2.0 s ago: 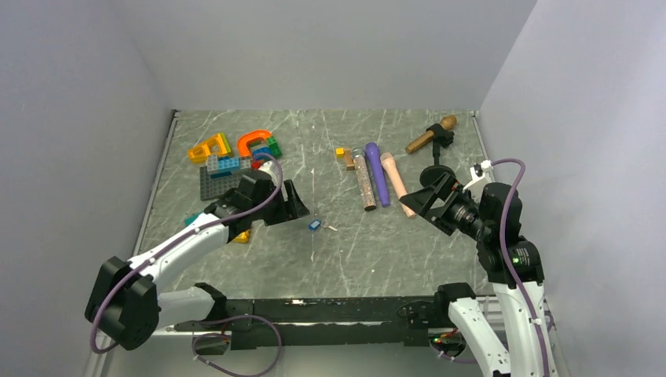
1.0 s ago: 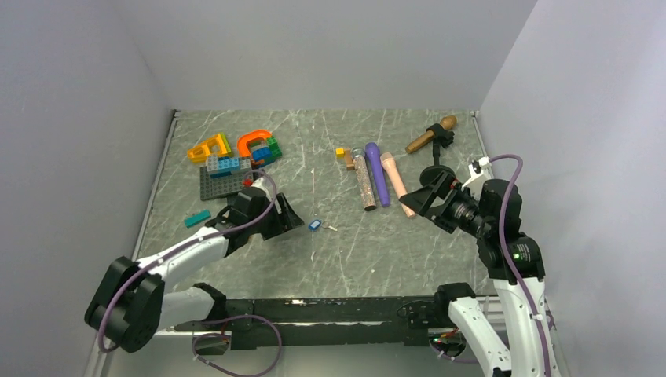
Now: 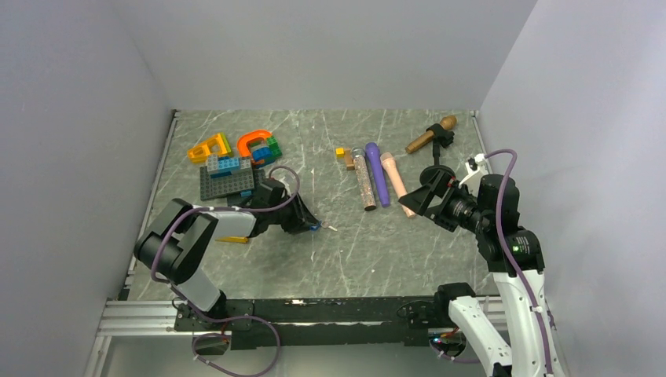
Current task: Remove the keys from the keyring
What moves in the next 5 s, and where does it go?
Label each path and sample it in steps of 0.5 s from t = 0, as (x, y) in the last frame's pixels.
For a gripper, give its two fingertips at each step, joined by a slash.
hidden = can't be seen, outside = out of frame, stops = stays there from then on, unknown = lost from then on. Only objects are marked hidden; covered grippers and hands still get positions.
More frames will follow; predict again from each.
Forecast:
keyring with key and blue tag: (322, 225) (324, 219) (318, 190) (310, 163) (300, 159) (295, 160) (292, 158) (293, 158) (291, 159) (304, 188) (313, 206)
robot's left gripper: (311, 228)/(318, 224) (320, 221)/(320, 221) (319, 190)/(319, 190) (309, 166)/(309, 166) (298, 162)/(298, 162) (293, 163)/(293, 163) (289, 160)/(289, 160) (291, 161)/(291, 161) (288, 160)/(289, 159) (269, 167)/(289, 159) (289, 189)/(300, 201)
robot's right gripper: (401, 198)/(422, 210) (400, 199)/(422, 210) (390, 179)/(406, 188) (374, 155)/(384, 153) (323, 169)/(334, 154) (295, 165)/(304, 146) (285, 165)/(291, 148) (285, 160)/(286, 155) (286, 163)/(286, 162) (299, 200)/(299, 199) (313, 214)/(313, 214)

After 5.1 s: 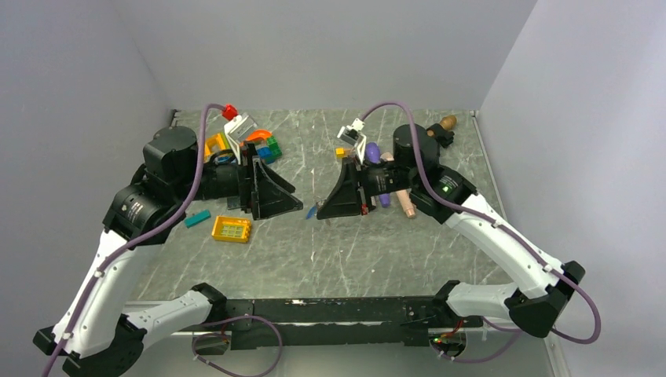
keyring with key and blue tag: (314, 210) (315, 220) (314, 221) (316, 219) (318, 217) (317, 218) (317, 218) (317, 219) (322, 195) (322, 178) (320, 168)
robot's left gripper: (294, 189)/(302, 203) (305, 187)/(309, 200) (307, 192)/(309, 201) (311, 199)/(313, 205) (313, 203)/(313, 204) (314, 201)/(315, 204) (316, 203)/(316, 206) (318, 206)/(318, 206) (316, 187)/(316, 187) (314, 162)/(314, 162) (313, 158)/(313, 158)
robot's right gripper: (317, 215)/(317, 215) (314, 224)/(314, 223) (315, 224)/(315, 223) (315, 223)/(315, 223) (316, 222)/(316, 222) (316, 222)/(316, 222) (316, 222)/(316, 222) (318, 225)/(317, 217) (333, 222)/(335, 196) (327, 179)/(326, 158) (331, 165)/(328, 149)

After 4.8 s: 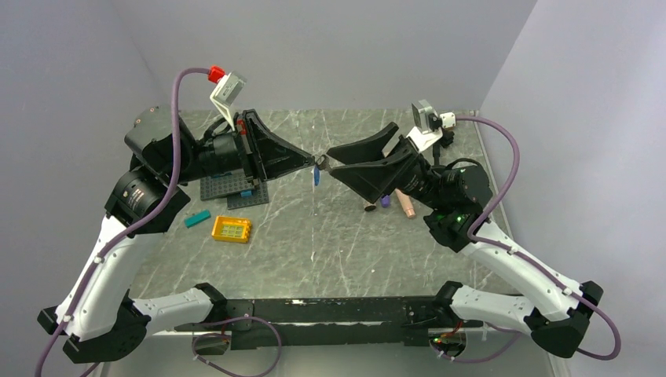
keyring with key and blue tag: (321, 169) (318, 168) (318, 169) (317, 167) (316, 172) (316, 196) (315, 203) (314, 208) (313, 209) (315, 208) (306, 176)
robot's left gripper: (313, 158)/(313, 158) (313, 158)/(313, 158) (313, 156)/(313, 156) (313, 155)/(313, 155) (309, 154)/(316, 166) (301, 161)/(308, 180) (307, 174)/(311, 187) (307, 183)/(309, 192) (311, 196)/(312, 200) (315, 197)/(315, 197) (307, 165)/(307, 165)
robot's right gripper: (332, 168)/(328, 150) (325, 160)/(323, 149) (319, 160)/(318, 155) (318, 158)/(318, 158) (318, 162)/(318, 162) (320, 188)/(320, 188) (317, 196)/(317, 196) (314, 200)/(314, 200) (314, 200)/(314, 200) (317, 198)/(317, 198) (307, 166)/(307, 166)

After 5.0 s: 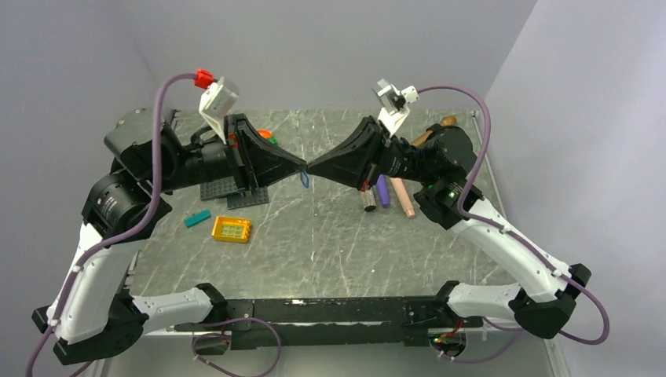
keyring with key and blue tag: (306, 175) (296, 144) (301, 165) (314, 187) (319, 188) (321, 187) (322, 182) (321, 167) (319, 113) (317, 130) (339, 168)
robot's left gripper: (307, 164)/(307, 164) (295, 127)/(295, 127) (277, 149)/(288, 169) (279, 183)/(295, 198) (300, 162)/(312, 173) (311, 167)/(317, 172) (323, 175)/(324, 176) (321, 151)/(321, 151) (317, 92)/(317, 92) (311, 120)/(316, 123) (271, 162)/(290, 179)
robot's right gripper: (307, 165)/(307, 165) (297, 127)/(297, 127) (302, 156)/(302, 156) (315, 183)/(315, 183) (321, 180)/(321, 180) (322, 178)/(322, 178) (323, 178)/(323, 178) (320, 154)/(320, 154) (318, 92)/(318, 92) (321, 116)/(321, 116) (346, 160)/(346, 160)

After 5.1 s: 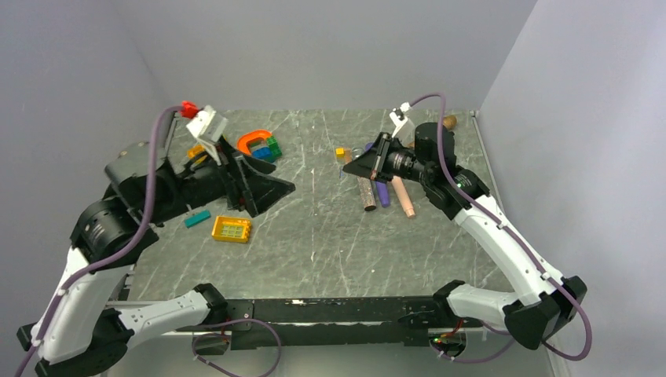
keyring with key and blue tag: (342, 174) (333, 187) (339, 189) (339, 184) (341, 184) (341, 149) (336, 139) (348, 127) (351, 125) (340, 153) (333, 186)
robot's left gripper: (276, 167)/(296, 183) (310, 178)/(319, 192) (328, 173)/(333, 182) (337, 175)/(340, 180) (341, 172)/(341, 172) (339, 140)/(339, 140) (336, 129)/(336, 129) (350, 115)/(350, 115) (353, 109)/(353, 109) (297, 128)/(321, 150) (296, 162)/(306, 177)
robot's right gripper: (344, 167)/(345, 167) (335, 174)/(335, 174) (341, 175)/(341, 175) (341, 175)/(341, 175) (343, 170)/(343, 170) (342, 136)/(342, 136) (337, 126)/(337, 126) (349, 111)/(349, 111) (354, 104)/(354, 104) (342, 137)/(342, 137) (329, 177)/(329, 177)

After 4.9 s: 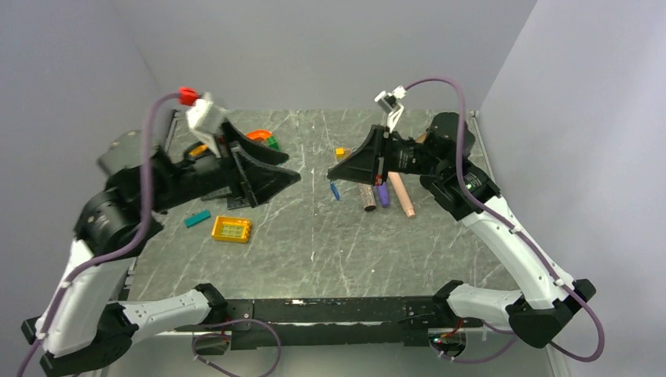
keyring with key and blue tag: (333, 184) (334, 197) (332, 196) (332, 198) (330, 195) (330, 193) (328, 189) (330, 200) (333, 211) (334, 198) (332, 195)
robot's left gripper: (290, 156)/(301, 173) (316, 178)/(319, 186) (322, 182)/(324, 188) (329, 186)/(330, 191) (322, 180)/(326, 185) (324, 181)/(326, 184) (326, 181)/(326, 181) (325, 191)/(325, 191) (322, 196)/(322, 196) (315, 183)/(323, 194) (320, 176)/(325, 181)
robot's right gripper: (329, 172)/(329, 172) (334, 185)/(334, 185) (331, 185)/(331, 185) (331, 186)/(331, 186) (330, 182)/(330, 182) (327, 180)/(327, 180) (327, 177)/(327, 177) (329, 189)/(329, 189) (333, 204)/(333, 204) (334, 189)/(334, 189) (331, 179)/(331, 179)

